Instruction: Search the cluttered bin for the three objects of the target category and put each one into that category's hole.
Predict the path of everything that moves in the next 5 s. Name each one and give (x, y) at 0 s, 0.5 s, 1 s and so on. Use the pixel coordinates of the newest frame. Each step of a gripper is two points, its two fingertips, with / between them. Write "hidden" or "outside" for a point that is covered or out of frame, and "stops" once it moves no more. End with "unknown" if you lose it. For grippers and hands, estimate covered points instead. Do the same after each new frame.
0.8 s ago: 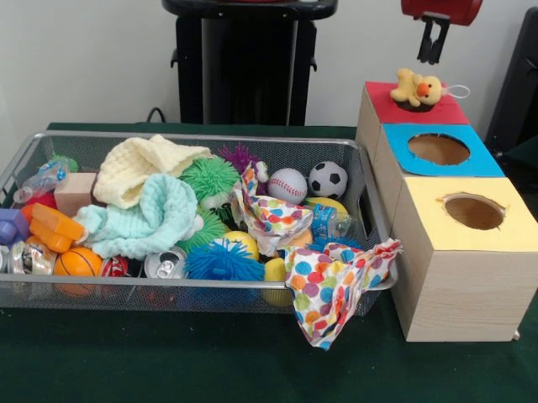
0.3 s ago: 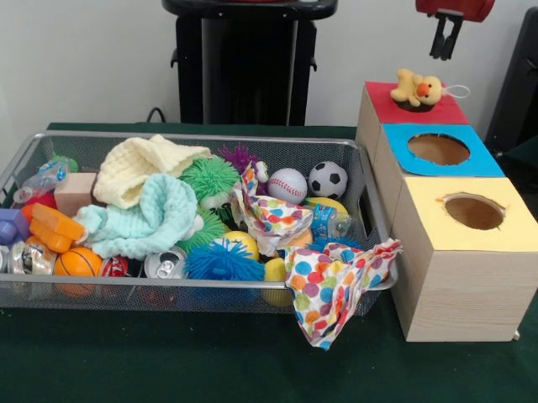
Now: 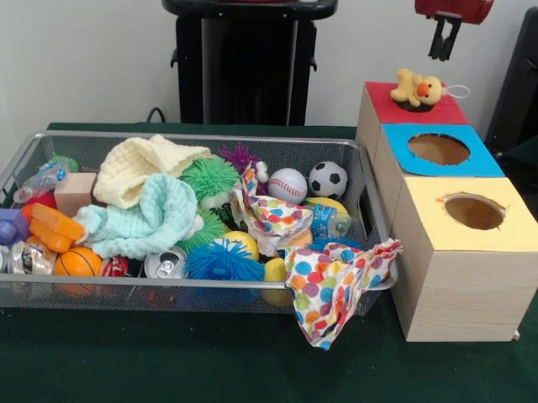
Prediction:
gripper: (433, 60)/(433, 60) (419, 77)/(419, 77) (417, 83)/(417, 83) (416, 83)/(416, 83) (414, 85)/(414, 85) (406, 84)/(406, 84) stops

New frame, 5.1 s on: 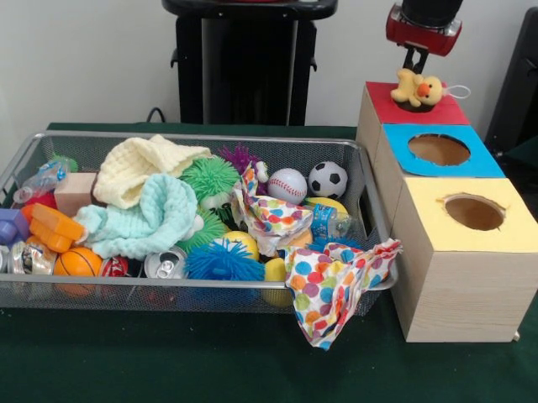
yellow plush duck: (418, 89) (418, 89) (418, 89) (419, 90) (426, 98) (431, 105) (430, 109) stops
gripper: (403, 83)/(403, 83) (403, 83)/(403, 83) (403, 83)/(403, 83) (405, 80)/(405, 80) (425, 88)/(425, 88) (434, 93)/(434, 93) (432, 98)/(432, 98) (420, 98)/(420, 98) (410, 103)/(410, 103) (408, 106)/(408, 106) (407, 106)/(407, 106)

